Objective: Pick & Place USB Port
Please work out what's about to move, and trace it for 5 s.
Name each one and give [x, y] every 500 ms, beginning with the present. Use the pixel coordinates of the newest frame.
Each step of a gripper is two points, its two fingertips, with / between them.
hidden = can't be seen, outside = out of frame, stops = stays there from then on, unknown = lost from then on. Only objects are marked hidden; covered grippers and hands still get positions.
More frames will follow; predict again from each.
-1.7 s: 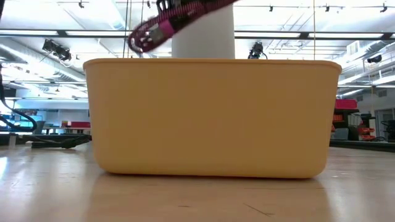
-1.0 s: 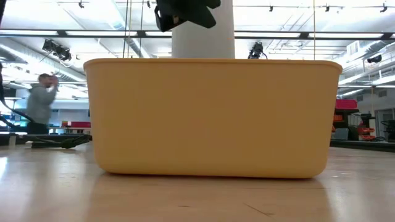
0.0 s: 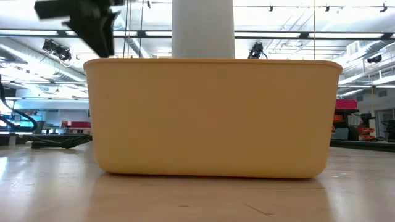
black cable with silver plug: [62, 142] [62, 142] [62, 142] [62, 142] [66, 136] [75, 120] [97, 88] [158, 40] [184, 58] [182, 64] hidden
robot's left gripper: [110, 56]/[105, 61] [84, 96]/[80, 98] [76, 118]/[70, 119] [74, 129]/[69, 131] [71, 142]/[65, 145] [64, 148]/[64, 149] [106, 93]/[106, 93] [178, 28]/[178, 28] [196, 70]/[196, 69] [195, 73]/[196, 68] [171, 85]/[170, 81]

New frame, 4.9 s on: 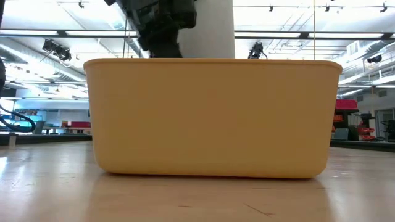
dark purple braided cable: hidden hidden hidden hidden hidden hidden hidden [106, 37] hidden hidden [148, 11]
robot's left gripper: [186, 78]/[187, 74] [131, 73]/[132, 71] [119, 71]/[122, 70] [126, 107]/[132, 104] [124, 137]/[130, 135] [124, 148]/[128, 147] [126, 122]/[127, 122] [118, 35]/[118, 34] outside outside outside

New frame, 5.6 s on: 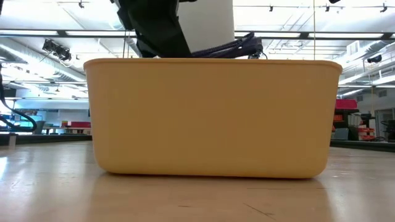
robot's left gripper: [191, 65]/[191, 63] [185, 66]/[185, 56] [148, 19]/[147, 15] [131, 63]/[133, 64] [148, 94]/[152, 93] [164, 110]/[167, 108] [179, 118]/[182, 117] [179, 129]/[182, 128] [179, 136]/[182, 135] [179, 143]/[180, 143] [162, 111]/[162, 111]

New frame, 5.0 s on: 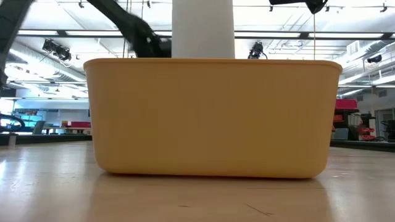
black USB cable: hidden [136, 25] [149, 24] [170, 23] [191, 34] hidden hidden hidden hidden hidden hidden
robot's left gripper: [162, 111]/[162, 111] [138, 48]/[138, 48] outside outside [185, 50]/[185, 50] [189, 71]/[189, 70] [182, 79]/[183, 78] outside outside [76, 26]/[74, 24] [88, 27]/[84, 24]
robot's right gripper: outside outside/[270, 0] outside/[270, 0] outside outside outside outside outside [281, 14]/[280, 18] outside [315, 11]/[311, 17]

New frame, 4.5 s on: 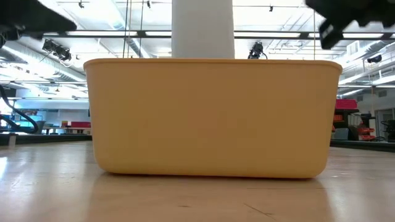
robot's left gripper: [76, 26]/[74, 24] [88, 27]/[84, 24] [115, 56]/[113, 54] [114, 71]/[112, 68] [114, 67]/[112, 64] [98, 8]/[95, 4] outside outside [100, 12]/[99, 8] [102, 16]/[100, 12] [104, 21]/[103, 18]
robot's right gripper: outside [315, 11]/[311, 17] [305, 27]/[301, 31] [293, 62]/[292, 65] [294, 62]/[292, 66] [313, 11]/[311, 16] outside outside [318, 12]/[315, 17] [307, 56]/[306, 58] [307, 56]/[306, 58]

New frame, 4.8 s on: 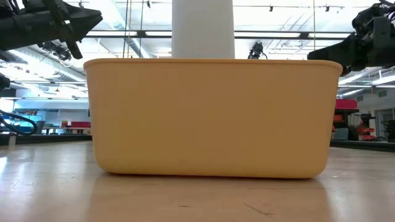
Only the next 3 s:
robot's left gripper: [102, 16]/[100, 12] [109, 60]/[108, 58] [101, 50]/[98, 48] [101, 47]/[98, 45] stops

